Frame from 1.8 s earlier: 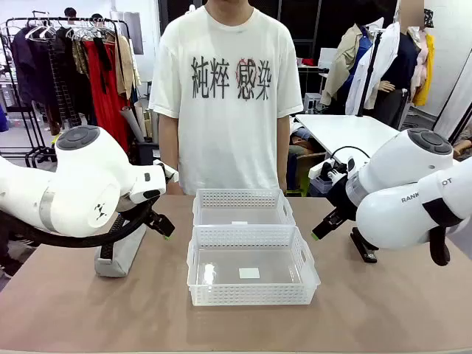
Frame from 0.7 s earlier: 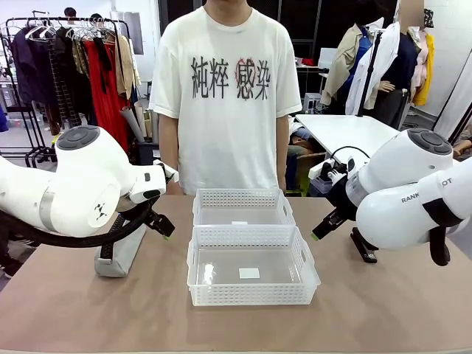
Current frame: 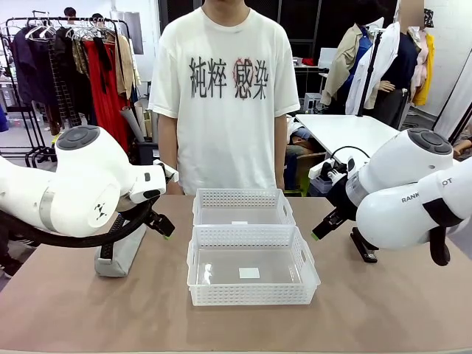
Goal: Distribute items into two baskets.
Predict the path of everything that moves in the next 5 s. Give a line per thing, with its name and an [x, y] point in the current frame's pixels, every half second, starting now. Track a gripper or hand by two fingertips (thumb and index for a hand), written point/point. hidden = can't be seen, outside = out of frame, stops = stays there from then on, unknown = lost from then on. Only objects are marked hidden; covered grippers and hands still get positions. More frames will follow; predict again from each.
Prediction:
robot's left gripper: [168, 237]/[144, 222] [168, 237]/[144, 222] [175, 237]/[151, 223] [195, 211]/[170, 198] [189, 197]/[167, 186] [190, 201]/[171, 195] [166, 189]/[164, 198] [160, 190]/[162, 200] [157, 165]/[166, 179] [128, 137]/[154, 153] [114, 145]/[146, 160]
robot's right gripper: [336, 221]/[314, 237] [336, 221]/[314, 237] [332, 223]/[310, 237] [323, 215]/[298, 220] [322, 197]/[296, 195] [321, 202]/[295, 199] [321, 201]/[295, 199] [321, 201]/[295, 199] [309, 188]/[286, 176] [303, 158]/[289, 130] [311, 150]/[300, 121]

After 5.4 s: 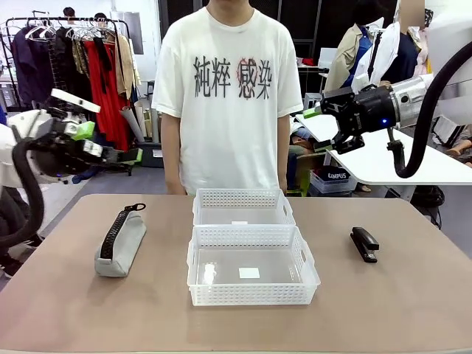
robot's left gripper: [96, 135]/[139, 156] [97, 113]/[146, 144] [108, 121]/[155, 151] [115, 122]/[157, 155] [141, 116]/[163, 159] [158, 117]/[167, 160] [162, 104]/[166, 147] [162, 105]/[166, 148] [174, 97]/[172, 140] [172, 90]/[169, 134] [171, 84]/[170, 128]
robot's right gripper: [313, 148]/[303, 118] [315, 143]/[307, 110] [315, 142]/[307, 109] [315, 143]/[307, 109] [320, 136]/[317, 98] [326, 129]/[327, 88] [329, 135]/[331, 93] [329, 136]/[330, 95] [328, 137]/[330, 96] [329, 131]/[332, 90] [329, 130]/[333, 89]

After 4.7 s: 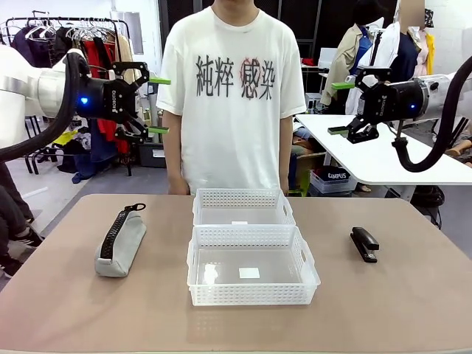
hand on the left: [189, 195]/[183, 205] [189, 195]/[183, 204] [160, 167]/[139, 179] [156, 175]/[134, 193] [156, 177]/[135, 197] [158, 177]/[136, 198] [159, 178]/[138, 198] stops
robot's left gripper: [171, 86]/[169, 130] [171, 84]/[170, 128] [171, 84]/[170, 128] [171, 84]/[170, 128] [171, 84]/[170, 128] [172, 96]/[164, 137] [155, 126]/[130, 148] [152, 163]/[123, 166] [152, 182]/[122, 179] [149, 185]/[118, 181] [136, 216]/[103, 212]

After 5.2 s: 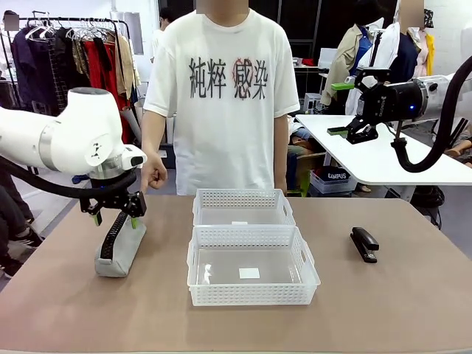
gray zippered pencil case: [121, 241] [121, 241] [121, 241] [118, 239] [112, 223] [110, 190] [111, 158] [112, 126] [113, 121] stops
hand on the left: [156, 181]/[140, 202] [158, 181]/[143, 204] [159, 181]/[145, 205] [163, 181]/[148, 203] [167, 177]/[154, 196] [172, 176]/[162, 191] [178, 184]/[169, 196] [184, 192]/[177, 201] [188, 194]/[181, 203] [190, 194]/[183, 204] [215, 161]/[215, 175]
robot's left gripper: [134, 226]/[101, 222] [133, 237]/[101, 233] [128, 237]/[106, 235] [117, 236]/[112, 235] [111, 225]/[108, 224] [108, 174]/[104, 174] [111, 132]/[107, 131] [111, 110]/[107, 109] stops

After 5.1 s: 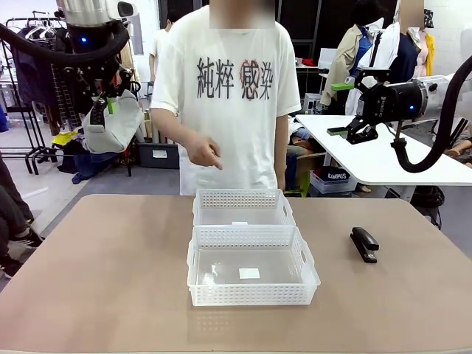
gray zippered pencil case: [113, 121] [113, 121] [113, 121] [113, 121] [114, 121] [125, 121] [161, 116] [192, 124] [210, 139] [223, 153] [227, 157]
hand on the left: [220, 155]/[222, 169] [220, 194]/[218, 215] [221, 199]/[218, 222] [222, 197]/[220, 219] [224, 195]/[222, 217] [223, 194]/[221, 216] [223, 193]/[221, 215] [223, 192]/[221, 215] [210, 187]/[208, 204] [188, 179]/[186, 187] [182, 177]/[180, 183]
hand on the right: [278, 194]/[280, 204] [273, 192]/[274, 202] [274, 192]/[275, 202] [276, 193]/[278, 203] [278, 194]/[280, 204] [279, 194]/[281, 204] [279, 194]/[281, 204] [279, 194]/[281, 204] [279, 169]/[283, 168] [279, 128]/[286, 108] [272, 121]/[287, 93]
robot's left gripper: [112, 111]/[108, 111] [112, 111]/[108, 111] [112, 111]/[108, 111] [112, 111]/[108, 111] [112, 111]/[108, 111] [121, 111]/[117, 110] [156, 105]/[154, 103] [189, 114]/[187, 112] [206, 135]/[205, 132] [217, 146]/[216, 144] [222, 150]/[221, 148]

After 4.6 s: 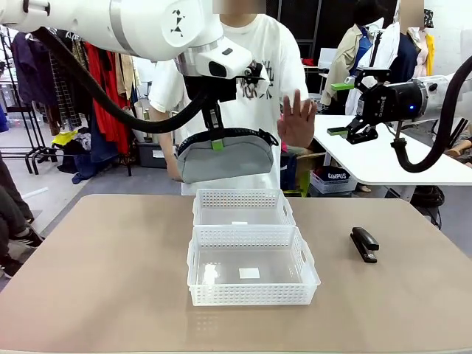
gray zippered pencil case: [226, 156] [227, 158] [228, 159] [228, 159] [228, 159] [228, 159] [228, 159] [228, 159] [228, 159] [228, 159] [233, 171]
hand on the left: [184, 177]/[182, 184] [182, 177]/[180, 183] [181, 178]/[179, 184] [181, 180]/[179, 186] [182, 185]/[180, 192] [183, 186]/[181, 194] stops
hand on the right: [279, 120]/[286, 96] [271, 121]/[287, 92] [268, 118]/[288, 88] [268, 115]/[289, 86] [271, 117]/[291, 90] [273, 115]/[292, 89] [278, 158]/[291, 161] [282, 187]/[291, 213] [279, 186]/[287, 214] [275, 188]/[281, 216] [274, 188]/[281, 215]

